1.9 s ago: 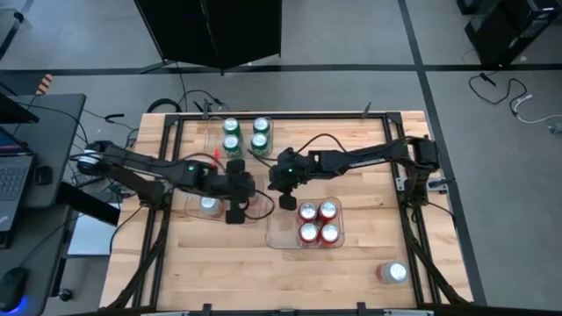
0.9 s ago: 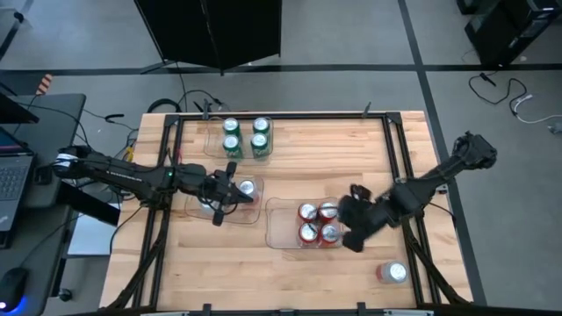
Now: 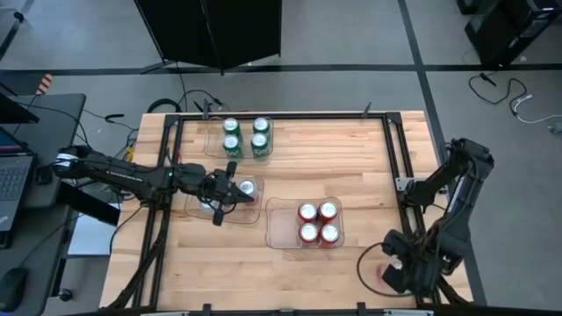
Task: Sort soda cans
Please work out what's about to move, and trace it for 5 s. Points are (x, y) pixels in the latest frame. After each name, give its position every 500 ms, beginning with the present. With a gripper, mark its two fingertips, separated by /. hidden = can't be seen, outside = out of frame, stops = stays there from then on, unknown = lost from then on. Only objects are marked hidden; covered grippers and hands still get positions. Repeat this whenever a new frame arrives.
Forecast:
red soda can: (306, 214) (306, 214) (306, 214) (306, 214) (306, 214) (307, 212) (308, 211) (313, 199) (317, 188) (320, 183) (320, 183)
red soda can: (326, 212) (326, 212) (326, 212) (326, 212) (326, 212) (328, 212) (328, 212) (331, 202) (335, 195) stops
red soda can: (307, 234) (307, 234) (307, 234) (307, 234) hidden hidden hidden hidden (308, 204) (308, 198) (308, 198)
red soda can: (328, 235) (328, 235) (328, 235) (328, 235) hidden (329, 234) (329, 233) (329, 223) (327, 214) (326, 209) (326, 209)
clear plastic tray: (305, 223) (305, 223) (305, 223) (305, 223) (305, 223) (305, 221) (305, 219) (307, 205) (310, 193) (313, 188) (313, 188)
robot's left gripper: (254, 200)/(254, 200) (254, 200)/(254, 200) (254, 199)/(254, 199) (246, 203)/(246, 203) (237, 204)/(237, 204) (234, 205)/(234, 205) (234, 208)/(234, 208) stops
robot's right gripper: (391, 275)/(404, 257) (389, 286)/(402, 268) (396, 287)/(405, 273) (360, 278)/(366, 262) (310, 266)/(311, 248) (295, 265)/(297, 248) (294, 267)/(300, 251) (307, 256)/(314, 241) (300, 232)/(305, 217) (300, 229)/(303, 213) (293, 232)/(297, 210)

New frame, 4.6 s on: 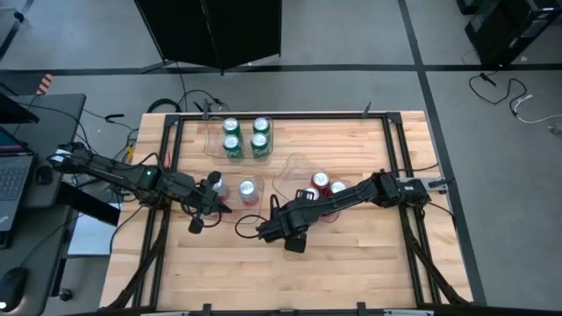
robot's left gripper: (231, 212)/(231, 212) (231, 212)/(231, 212) (231, 212)/(231, 212) (233, 212)/(233, 212) (249, 216)/(249, 216) (272, 222)/(272, 222) (282, 220)/(281, 230) (287, 208)/(288, 230) (294, 207)/(294, 231) (297, 211)/(298, 234) (298, 214)/(300, 231)
robot's right gripper: (299, 231)/(303, 212) (294, 232)/(298, 210) (290, 233)/(293, 209) (311, 231)/(314, 206) (312, 260)/(317, 238) (321, 243)/(321, 242) (317, 241)/(317, 241) (316, 246)/(316, 246) stops

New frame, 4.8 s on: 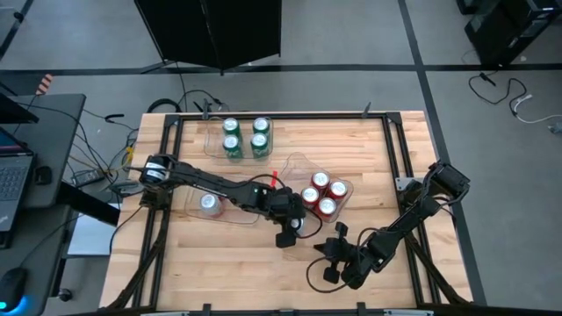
silver soda can: (295, 224) (283, 216) (260, 207) (246, 207) (245, 211) stops
red soda can: (308, 198) (308, 198) (308, 198) (308, 198) (308, 198) (308, 198) (308, 198) (308, 198) (307, 195) (305, 190) (303, 187)
red soda can: (326, 209) (326, 209) (326, 209) (326, 209) (326, 209) (326, 209) (326, 209) (326, 209) (324, 206) (320, 202) (317, 199)
robot's left gripper: (298, 212)/(299, 234) (296, 212)/(297, 229) (259, 193)/(266, 211) (239, 197)/(250, 212) (243, 202)/(254, 215) (241, 204)/(252, 216) (244, 205)/(255, 223) (244, 204)/(253, 221) (247, 196)/(255, 214) (238, 190)/(241, 198) (234, 199)/(234, 199)
robot's right gripper: (314, 247)/(314, 247) (314, 248)/(314, 247) (314, 248)/(314, 248) (314, 248)/(314, 248) (314, 248)/(314, 248) (313, 249)/(313, 249) (313, 250)/(313, 250) (311, 249)/(312, 249) (310, 249)/(311, 246) (300, 236)/(302, 232) (281, 218)/(281, 218)

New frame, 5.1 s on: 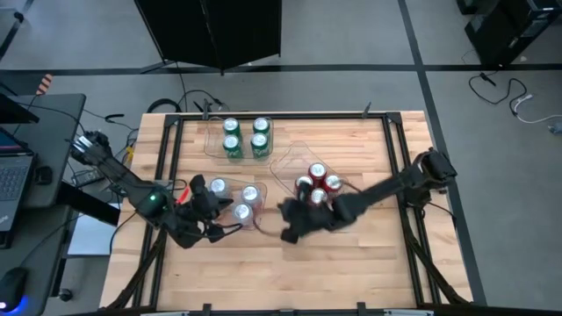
red soda can: (316, 174) (316, 174) (316, 174) (328, 164) (341, 154) (351, 145) (352, 139) (354, 133) (355, 128) (356, 128) (364, 126)
red soda can: (331, 185) hidden (331, 185) (345, 173) (358, 161) (369, 150) (370, 142) (371, 133) (372, 126) (374, 126) (381, 123)
red soda can: (303, 187) hidden hidden hidden hidden (347, 161) (351, 155) (354, 148) (357, 143) hidden (368, 140)
red soda can: (317, 199) (317, 199) hidden hidden hidden (365, 166) (369, 158) (373, 150) (377, 144) (378, 143) (385, 140)
clear plastic tray: (309, 178) (309, 178) (309, 178) (323, 169) (336, 160) (347, 152) (350, 147) (353, 142) (355, 138) (356, 137) (364, 135)
robot's left gripper: (233, 200)/(233, 200) (232, 198)/(232, 198) (232, 197)/(232, 197) (232, 197)/(232, 197) (232, 197)/(232, 197) (232, 197)/(232, 197) (232, 196)/(232, 197) (231, 190)/(231, 190) stops
robot's right gripper: (279, 208)/(279, 208) (288, 193)/(288, 193) (285, 201)/(285, 201) (298, 195)/(298, 195) (328, 184)/(328, 184) (354, 176)/(354, 176) (371, 165)/(371, 165) (365, 160)/(365, 160) (319, 169)/(319, 169) (313, 145)/(313, 145) (327, 141)/(327, 141)

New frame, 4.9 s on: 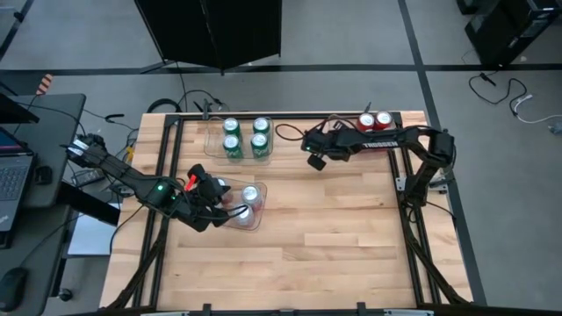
green soda can: (232, 131) (232, 131) (232, 131) (232, 131) (231, 130) (230, 130) (230, 130) (230, 130) (229, 129) (220, 125) (212, 120)
green soda can: (233, 147) (233, 147) (233, 147) (233, 147) (232, 147) (230, 147) (230, 147) (230, 147) (229, 146) (220, 141) (209, 136)
green soda can: (260, 146) (260, 146) (260, 146) (260, 146) (259, 146) (257, 146) (257, 146) (257, 146) (256, 146) (248, 141) (237, 136)
clear plastic tray: (239, 140) (239, 140) (239, 140) (239, 140) (238, 139) (237, 139) (237, 139) (236, 139) (235, 138) (227, 133) (218, 130)
robot's left gripper: (230, 187)/(230, 187) (229, 186)/(229, 186) (229, 189)/(229, 189) (241, 191)/(241, 191) (253, 176)/(253, 176) (269, 163)/(269, 163) (286, 153)/(286, 153) (279, 135)/(279, 135) (273, 134)/(273, 134) (263, 132)/(263, 132) (255, 121)/(255, 121)
robot's right gripper: (326, 142)/(326, 142) (324, 136)/(324, 136) (338, 157)/(338, 157) (295, 148)/(295, 148) (275, 147)/(275, 147) (287, 146)/(287, 146) (330, 142)/(330, 142) (334, 150)/(334, 150) (333, 150)/(333, 150) (331, 154)/(331, 154) (331, 155)/(331, 155)

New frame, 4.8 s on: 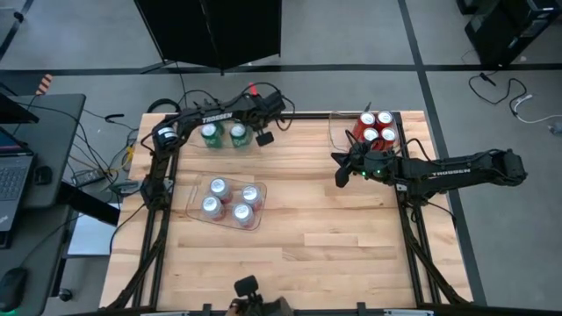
silver soda can: (243, 214) (243, 214) (243, 214) (243, 214) (243, 214) (243, 214) (243, 214) (243, 214) (244, 213) (248, 209) (259, 200)
silver soda can: (252, 197) (252, 197) (252, 197) (252, 197) (252, 197) (252, 197) (252, 197) (252, 197) (253, 196) (258, 193) (269, 185)
silver soda can: (220, 189) (220, 189) (220, 189) (220, 189) (220, 189) (220, 189) (220, 189) (220, 189) (222, 188) (229, 182) (241, 173)
silver soda can: (213, 207) (213, 207) (213, 207) (213, 207) (213, 207) (213, 207) hidden (213, 207) (214, 206) (220, 199) (231, 189)
green soda can: (212, 120) hidden hidden hidden (191, 122) stops
green soda can: (212, 136) (205, 136) (197, 137) (193, 137) hidden (193, 137) stops
green soda can: (240, 136) (233, 136) (226, 135) (221, 135) hidden (221, 135) stops
clear plastic tray: (227, 202) (227, 202) (227, 202) (227, 202) (227, 202) (227, 202) (227, 202) (227, 202) (228, 201) (234, 196) (245, 187)
clear plastic tray: (220, 129) (215, 130) (209, 132) stops
robot's left gripper: (259, 124)/(259, 124) (247, 127)/(247, 127) (253, 120)/(253, 120) (271, 128)/(271, 128) (277, 153)/(277, 153) (245, 202)/(245, 202) (219, 236)/(219, 236) (205, 233)/(205, 233) (206, 225)/(206, 225) (215, 216)/(215, 216) (229, 205)/(229, 205)
robot's right gripper: (331, 155)/(331, 155) (331, 155)/(331, 155) (331, 155)/(331, 155) (331, 155)/(331, 155) (328, 155)/(328, 155) (314, 169)/(314, 169) (309, 178)/(309, 178) (301, 206)/(301, 205) (301, 207)/(301, 207) (295, 209)/(295, 209) (294, 209)/(294, 209)

